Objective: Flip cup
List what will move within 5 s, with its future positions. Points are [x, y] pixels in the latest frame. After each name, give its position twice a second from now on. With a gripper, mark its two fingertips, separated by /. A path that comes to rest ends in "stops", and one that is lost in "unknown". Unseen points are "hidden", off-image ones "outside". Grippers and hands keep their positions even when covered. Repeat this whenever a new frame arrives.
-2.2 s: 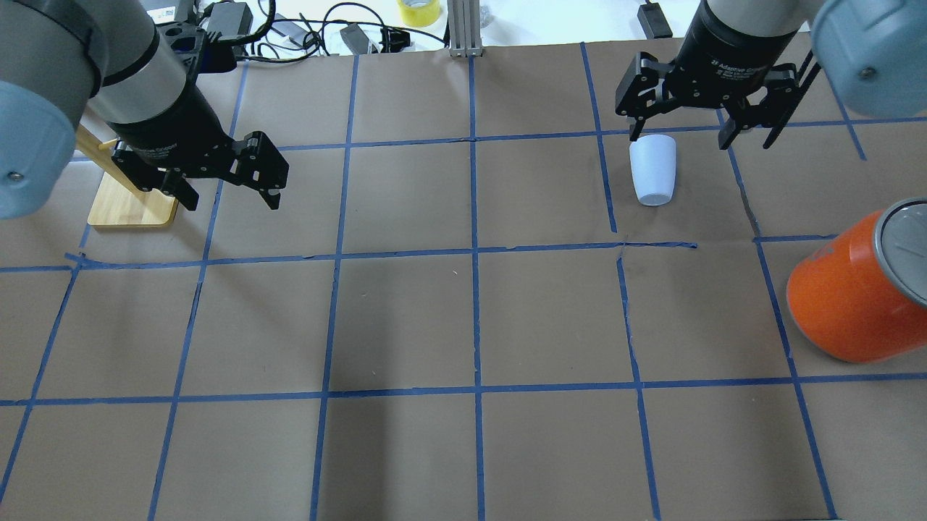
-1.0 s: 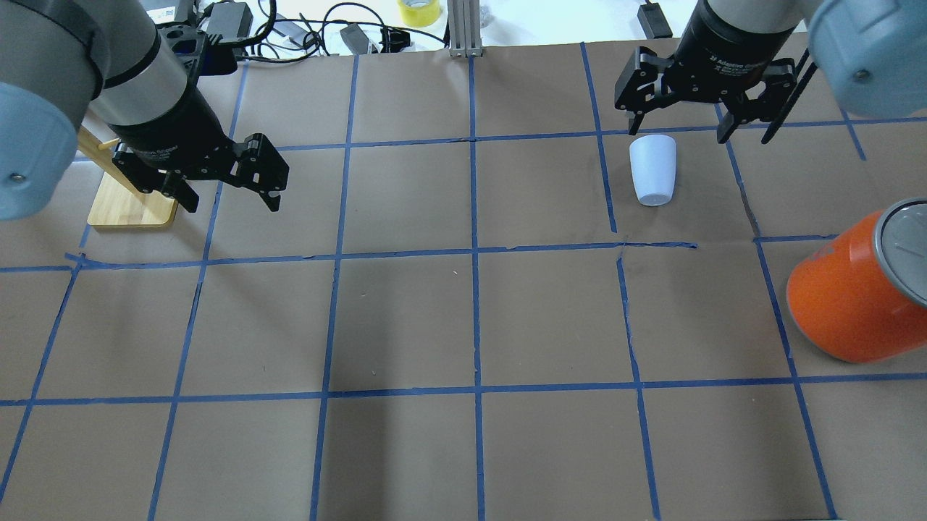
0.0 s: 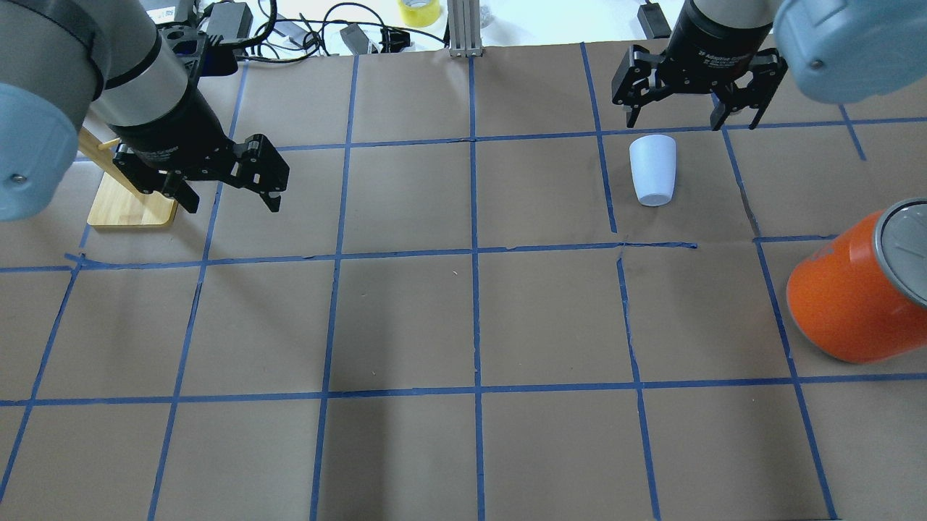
pale blue cup: [653, 169] [653, 169] [653, 169] [653, 169] [655, 168] [670, 162] [632, 156] [590, 152] [512, 170] [445, 195] [445, 214]
robot's right gripper: [634, 121]/[711, 125] [642, 128]/[707, 130] [629, 152]/[683, 154] [628, 167]/[674, 169] [649, 173]/[666, 172] [664, 166]/[674, 159] [666, 159]/[670, 149] [590, 163]/[590, 152] [494, 185]/[495, 174] [444, 205]/[446, 194] [448, 226]/[450, 215]

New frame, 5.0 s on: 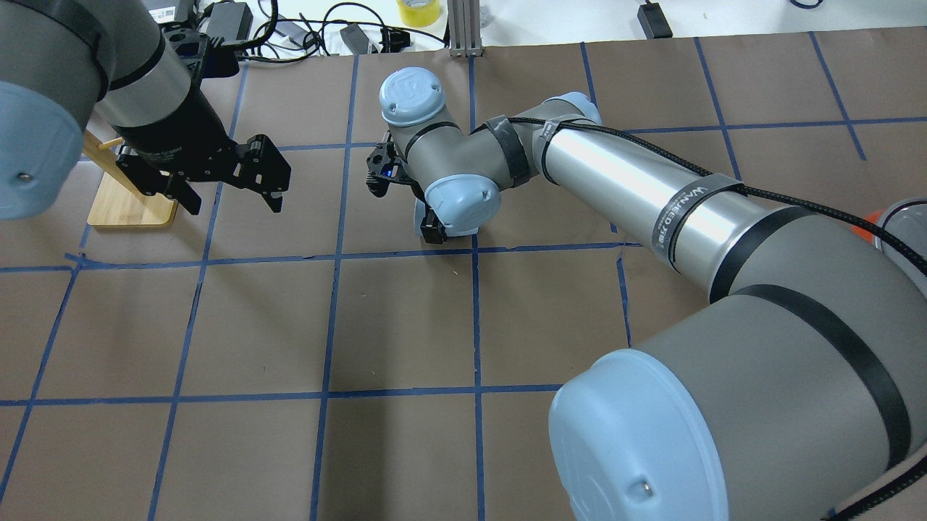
robot's left gripper: [202, 209]/[276, 206] [202, 208]/[276, 205] [202, 208]/[276, 205] [203, 208]/[276, 205] [210, 206]/[282, 203] [263, 193]/[324, 187] [328, 190]/[376, 177] [369, 182]/[405, 161] [384, 186]/[416, 164] [388, 186]/[419, 164] [399, 190]/[428, 164]
robot's right gripper: [448, 225]/[450, 215] [446, 226]/[448, 215] [442, 232]/[448, 200] [435, 221]/[448, 177] [478, 179]/[504, 131] [588, 135]/[637, 93] [634, 128]/[703, 101] [644, 108]/[722, 98] [645, 113]/[723, 104] [644, 161]/[722, 158] [642, 142]/[719, 139]

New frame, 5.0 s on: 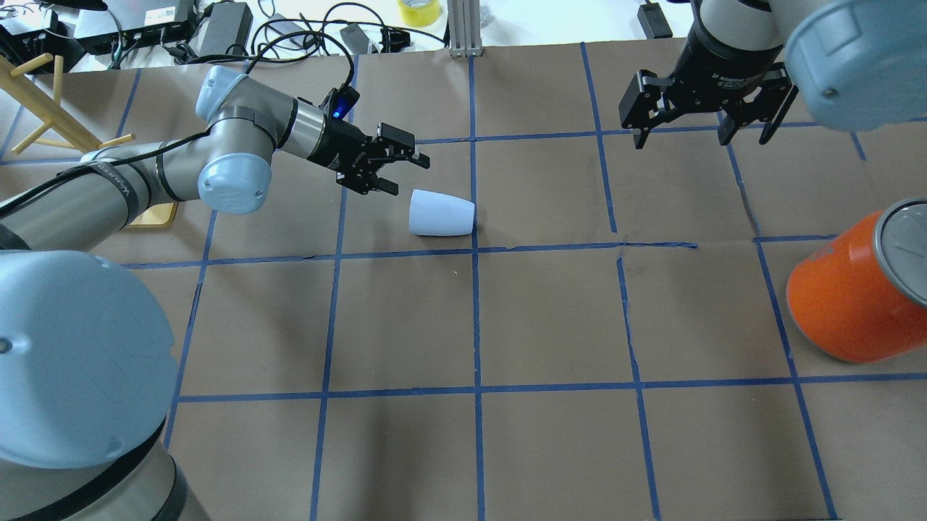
pale blue cup: [442, 214] [442, 214] [443, 214] [439, 214] [405, 206] [343, 192] [300, 174] [277, 165] stops
robot's left gripper: [398, 189]/[427, 163] [414, 219]/[441, 192] [418, 216]/[441, 194] [432, 206]/[436, 202] [417, 197]/[421, 194] [358, 185]/[362, 184] [315, 157]/[320, 157] [285, 159]/[290, 159] [283, 168]/[287, 168] [262, 156]/[299, 156] [231, 142]/[289, 143]

